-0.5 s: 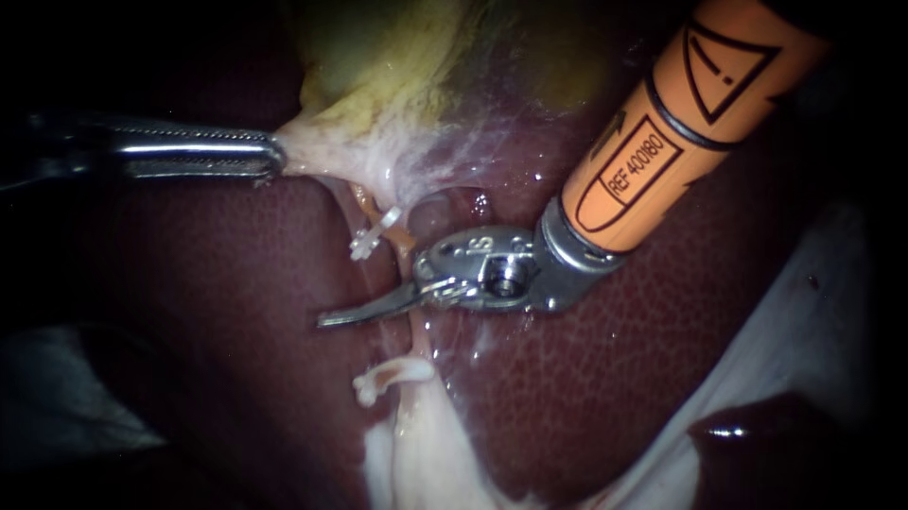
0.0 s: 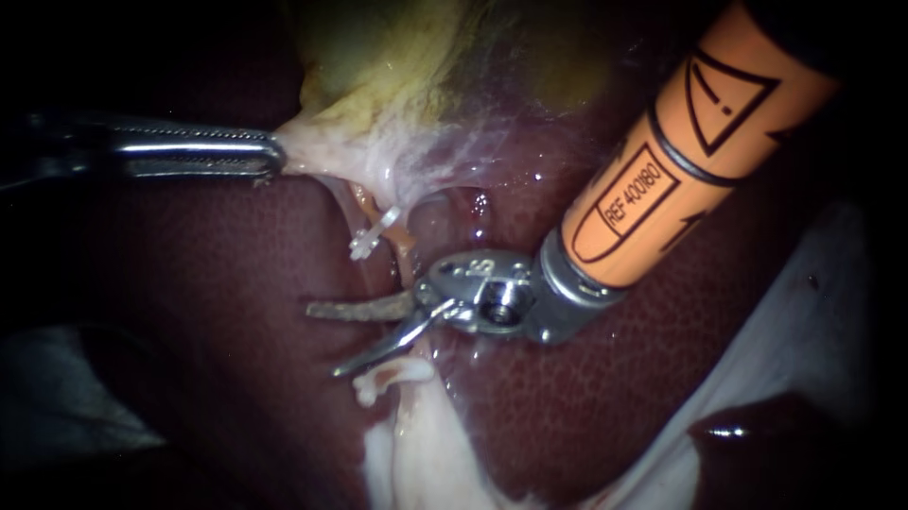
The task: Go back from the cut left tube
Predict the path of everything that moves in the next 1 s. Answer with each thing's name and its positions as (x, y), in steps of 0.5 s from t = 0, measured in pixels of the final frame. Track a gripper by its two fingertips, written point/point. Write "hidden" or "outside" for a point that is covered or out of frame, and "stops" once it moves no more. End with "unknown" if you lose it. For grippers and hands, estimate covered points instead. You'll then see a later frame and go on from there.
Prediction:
right gripper: (306, 309)/(333, 374) (467, 270)/(479, 349) (558, 249)/(566, 331)

